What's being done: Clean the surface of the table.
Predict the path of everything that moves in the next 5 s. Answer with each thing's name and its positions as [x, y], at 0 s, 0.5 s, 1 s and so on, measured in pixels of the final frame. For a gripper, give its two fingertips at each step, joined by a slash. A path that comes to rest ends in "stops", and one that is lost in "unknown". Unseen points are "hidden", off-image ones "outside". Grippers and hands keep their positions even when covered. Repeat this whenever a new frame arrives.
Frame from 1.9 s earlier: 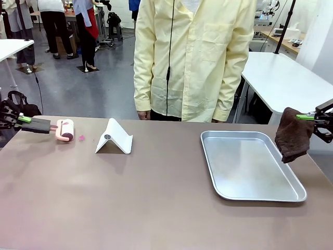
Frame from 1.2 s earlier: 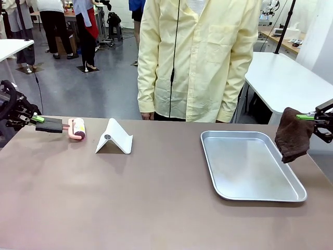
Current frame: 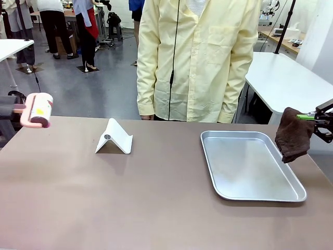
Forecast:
pink lint roller with black handle: [27, 109] [7, 127] [8, 128] [8, 128] [8, 128] [23, 126] [65, 115] [101, 111] [110, 117] [110, 120] [113, 123]
brown cloth: [293, 135] [293, 135] [293, 135] [293, 135] [293, 135] [270, 136] [225, 134] [196, 137] [182, 148] [179, 151] [179, 152]
small pink paper scrap: [48, 125] [22, 143] [23, 144] [23, 145] [23, 146] [42, 146] [87, 139] [120, 133] [125, 139] [125, 142] hidden
robot's left gripper: outside outside outside outside outside outside [41, 96]/[41, 103] [89, 90]/[86, 95] [99, 101]/[95, 105] [98, 102]/[95, 106] [101, 107]/[97, 110]
robot's right gripper: [297, 121]/[297, 119] [297, 121]/[297, 119] [297, 121]/[297, 119] [297, 121]/[297, 119] [297, 121]/[297, 119] [279, 122]/[279, 119] [220, 122]/[220, 120] [190, 125]/[189, 124] [177, 139]/[177, 137] stops

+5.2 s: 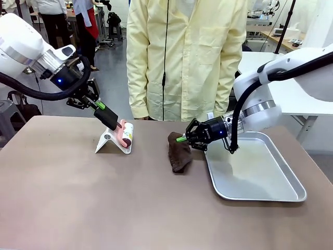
pink lint roller with black handle: [115, 126] [117, 128] [117, 128] [116, 127] [119, 129] [135, 136] [151, 143] stops
brown cloth: [180, 153] [180, 154] [180, 154] [180, 155] [180, 155] [182, 157] [185, 158] [193, 161] [201, 164] [203, 166] [203, 166]
robot's left gripper: [104, 108]/[100, 111] [107, 112]/[103, 115] [107, 112]/[103, 115] [105, 110]/[101, 112] [107, 110]/[100, 115] [107, 111]/[96, 118] [108, 106]/[90, 118] [108, 106]/[90, 117] [103, 101]/[86, 113] [95, 100]/[78, 114] [83, 101]/[69, 119]
robot's right gripper: [178, 144]/[178, 142] [177, 145]/[177, 144] [178, 146]/[177, 144] [177, 146]/[177, 145] [177, 148]/[176, 144] [179, 151]/[176, 141] [184, 154]/[177, 135] [187, 152]/[180, 131] [206, 146]/[190, 129] [224, 143]/[208, 122] [245, 150]/[237, 122]

